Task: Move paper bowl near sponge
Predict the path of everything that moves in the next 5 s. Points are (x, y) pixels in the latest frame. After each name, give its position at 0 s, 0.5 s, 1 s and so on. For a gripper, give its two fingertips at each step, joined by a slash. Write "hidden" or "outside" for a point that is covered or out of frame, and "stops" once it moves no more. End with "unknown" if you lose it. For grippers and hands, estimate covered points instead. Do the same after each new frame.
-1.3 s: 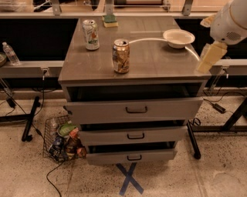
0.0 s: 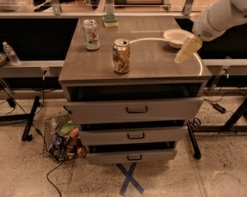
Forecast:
white paper bowl: (179, 38) (179, 38) (179, 38) (179, 38) (179, 38) (179, 38) (179, 37) (175, 36) (174, 36) (167, 25) (153, 9)
robot gripper: (177, 61)/(191, 18) (172, 57)/(189, 21) (167, 54)/(186, 24) (162, 51)/(184, 27) (163, 48)/(180, 30) (166, 43)/(175, 34) (168, 41)/(171, 37) (164, 36)/(167, 33) (164, 36)/(166, 32) (158, 24)/(160, 21) (144, 10)/(146, 7)

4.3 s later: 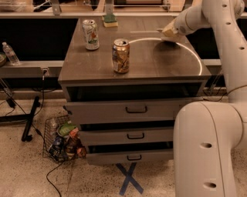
white paper bowl: (172, 33) (158, 13) (144, 2) (131, 6) (124, 12) (123, 17) (121, 21) (123, 21) (125, 23) (126, 26) (125, 28)
robot gripper: (162, 32)/(165, 29) (149, 13)/(151, 10) (134, 3)/(136, 0) (124, 11)/(127, 6) (118, 18)/(121, 13) (116, 22)/(118, 18) (114, 25)/(116, 20) (114, 24)/(116, 20) (116, 26)/(118, 22) (116, 31)/(121, 20) (113, 42)/(128, 8)

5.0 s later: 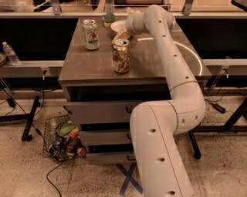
white paper bowl: (125, 28) (125, 28) (125, 28) (125, 28) (125, 30) (126, 31) (126, 31) (126, 31) (126, 31) (127, 29) (130, 25)
robot gripper: (113, 42)/(128, 8) (114, 38)/(132, 5) (118, 34)/(137, 5) (124, 30)/(141, 8) (125, 31)/(150, 5) (130, 27)/(156, 4) (132, 27)/(159, 7) (128, 32)/(154, 12) (124, 37)/(149, 17) (125, 35)/(141, 21) (126, 30)/(134, 23)

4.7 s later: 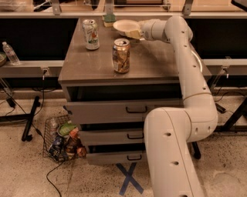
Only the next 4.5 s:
white paper bowl: (127, 28) (131, 24) (128, 21) (121, 19) (118, 21) (117, 24) (117, 27) stops
robot gripper: (126, 34)/(138, 23) (127, 29)/(132, 23) (124, 25)/(127, 21) (119, 22)/(122, 18) (117, 22)/(120, 17) (117, 25)/(120, 18) (116, 31)/(129, 12) (122, 33)/(145, 3) outside outside

